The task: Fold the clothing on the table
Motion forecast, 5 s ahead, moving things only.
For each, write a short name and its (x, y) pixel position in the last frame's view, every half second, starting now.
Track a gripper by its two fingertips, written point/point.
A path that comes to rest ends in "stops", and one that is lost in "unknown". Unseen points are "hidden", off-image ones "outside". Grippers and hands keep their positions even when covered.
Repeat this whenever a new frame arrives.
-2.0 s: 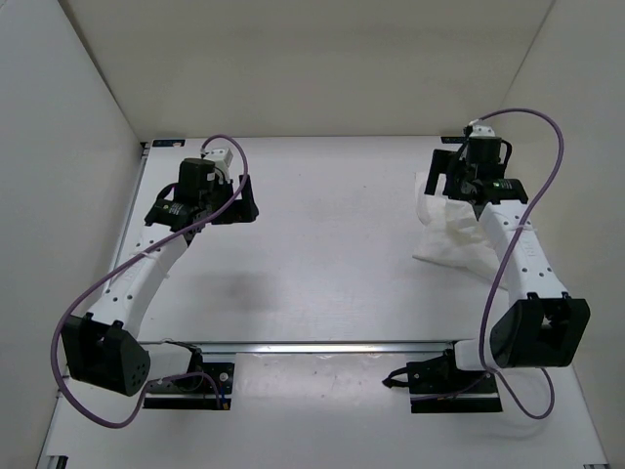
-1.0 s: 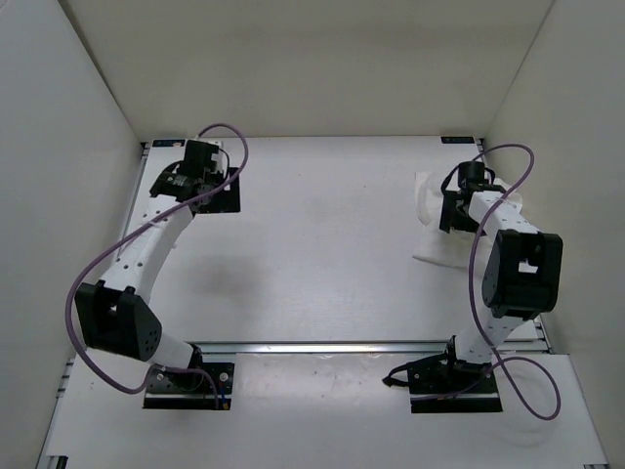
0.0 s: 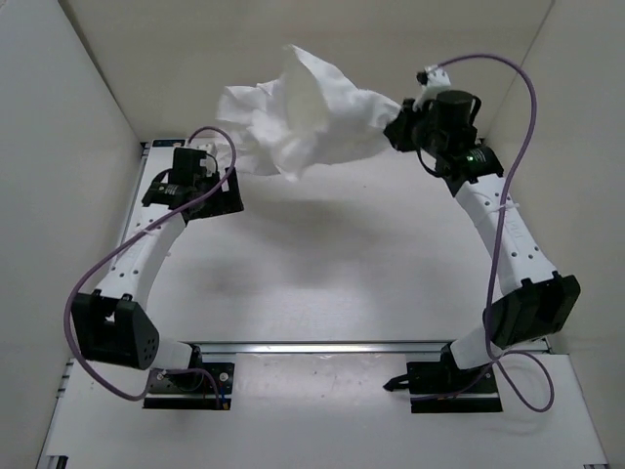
white pleated skirt: (305, 119) (322, 242) (325, 244) (329, 245) (327, 225) (322, 168) (326, 211) (327, 231) (327, 233) (327, 233) (319, 222)
robot's left gripper: (210, 211)/(241, 205) (217, 209)/(247, 204) (253, 276)/(280, 269) (259, 271)/(277, 265) (266, 239)/(266, 239) (224, 169)/(224, 169) (221, 197)/(221, 197) (235, 222)/(262, 215) (287, 275)/(310, 269) (287, 277)/(304, 270) (291, 263)/(306, 254)
robot's right gripper: (383, 132)/(386, 132) (375, 239)/(406, 240) (382, 225)/(411, 226) (380, 228)/(384, 228) (377, 196)/(379, 196) (408, 146)/(410, 146) (425, 184)/(427, 184) (396, 215)/(425, 217) (382, 260)/(407, 261) (384, 262)/(403, 264) (384, 242)/(386, 243)

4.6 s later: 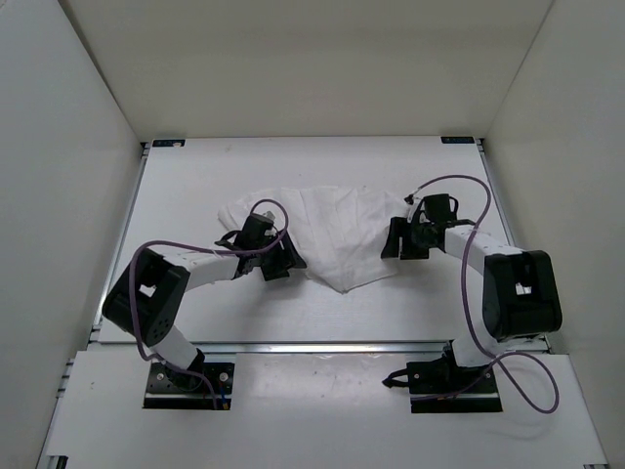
white pleated skirt: (327, 233) (316, 218) (309, 208) (311, 207) (319, 204) (322, 211) (311, 230) (305, 237) stops
robot's left gripper: (288, 273)/(305, 265) (291, 257)/(303, 247) (285, 254)/(293, 246) (296, 248)/(308, 234) (295, 230)/(295, 230) (275, 204)/(275, 204) (265, 271)/(277, 267) (275, 269)/(299, 265) (309, 269)/(334, 267) (301, 274)/(322, 270) (309, 271)/(309, 271)
robot's right gripper: (383, 255)/(400, 257) (378, 233)/(380, 234) (366, 211)/(367, 211) (355, 208)/(356, 208) (367, 205)/(368, 205) (372, 205)/(374, 206) (370, 247)/(371, 248) (358, 255)/(360, 255) (363, 264)/(365, 265) stops

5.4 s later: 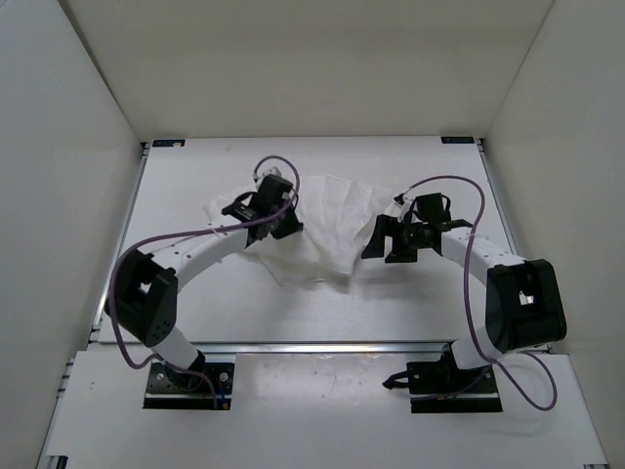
white pleated skirt: (305, 226) (295, 205) (275, 219) (264, 229) (258, 235) (258, 235) (258, 235) (259, 227) (256, 227) (249, 230) (250, 229)
robot's left gripper: (301, 228)/(301, 228) (285, 162)/(285, 162) (243, 203)/(243, 203) (227, 258)/(228, 258) (211, 291)/(231, 272) (235, 306)/(255, 289) (247, 298)/(247, 298) (238, 267)/(238, 267) (224, 253)/(224, 252) (219, 257)/(219, 257) (219, 258)/(219, 258)
robot's right gripper: (362, 256)/(384, 260) (339, 246)/(360, 248) (316, 238)/(336, 242) (312, 251)/(333, 253) (309, 261)/(328, 261) (305, 253)/(320, 253) (302, 250)/(316, 250) (307, 251)/(328, 253) (300, 263)/(318, 265) (292, 262)/(309, 265) (294, 263)/(296, 263)

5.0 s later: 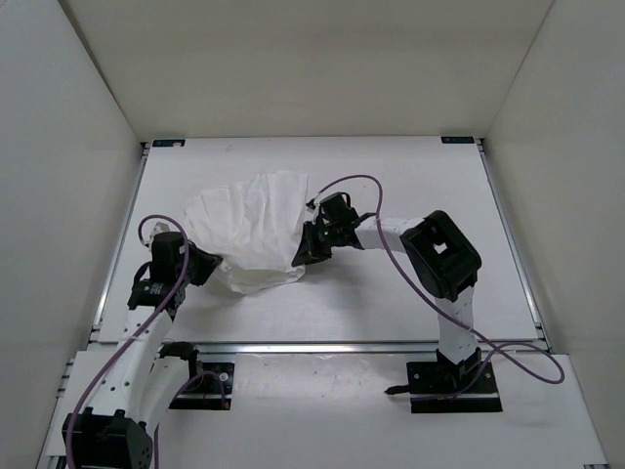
white pleated skirt: (250, 230) (264, 224) (277, 228) (283, 231) (278, 235) (277, 235) (286, 229) (315, 202) (329, 147) (320, 225) (316, 235)
robot's left gripper: (219, 258)/(219, 258) (241, 217)/(241, 217) (251, 271)/(251, 271) (247, 291)/(247, 291) (244, 300)/(244, 300) (244, 300)/(244, 300) (248, 288)/(248, 287) (266, 245)/(266, 245) (265, 130)/(266, 130) (269, 258)/(269, 258) (261, 250)/(262, 250)
robot's right gripper: (294, 263)/(295, 264) (325, 187)/(327, 187) (350, 231)/(357, 233) (342, 249)/(364, 255) (335, 264)/(346, 266) (328, 268)/(338, 269) (342, 261)/(344, 261) (365, 226)/(367, 226) (375, 113)/(378, 113) (372, 255)/(374, 255) (371, 241)/(373, 241)

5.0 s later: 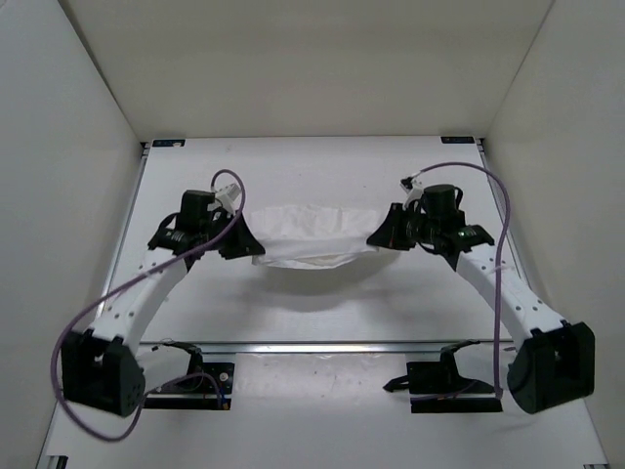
white pleated skirt: (315, 235) (331, 194) (322, 176) (244, 201) (272, 212) (294, 196) (276, 185) (297, 224) (285, 249) (251, 234) (167, 110)
robot's left gripper: (261, 250)/(262, 250) (271, 211)/(271, 211) (259, 166)/(259, 166) (229, 170)/(229, 170) (282, 158)/(282, 158) (243, 129)/(243, 129) (242, 233)/(242, 233) (329, 178)/(329, 178) (270, 218)/(271, 218) (200, 165)/(200, 165) (280, 143)/(281, 143)
robot's right gripper: (371, 241)/(373, 241) (369, 203)/(372, 204) (379, 159)/(381, 159) (440, 162)/(442, 163) (378, 212)/(380, 212) (414, 200)/(416, 201) (392, 208)/(398, 210) (390, 208)/(396, 210) (389, 206)/(407, 212) (385, 208)/(404, 216) (406, 202)/(425, 211)

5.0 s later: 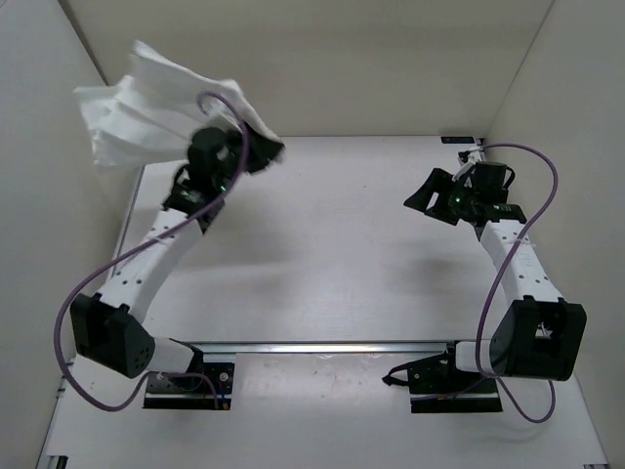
white pleated skirt: (166, 109) (306, 212) (299, 217) (298, 220) (298, 220) (297, 219) (304, 216) (312, 192) (309, 147) (312, 195) (311, 249)
robot's left gripper: (281, 144)/(281, 144) (292, 244)/(293, 244) (261, 261)/(261, 261) (262, 263)/(263, 263) (262, 262)/(262, 262) (260, 262)/(261, 262) (252, 246)/(252, 246) (269, 288)/(269, 288) (279, 138)/(279, 138) (265, 238)/(265, 238) (257, 274)/(257, 274)
robot's right gripper: (406, 202)/(425, 211) (393, 220)/(412, 228) (356, 258)/(374, 263) (339, 246)/(356, 248) (339, 254)/(348, 254) (336, 256)/(338, 256) (360, 226)/(361, 226) (378, 268)/(380, 268) (396, 137)/(398, 137) (385, 228)/(386, 228) (379, 263)/(381, 263)

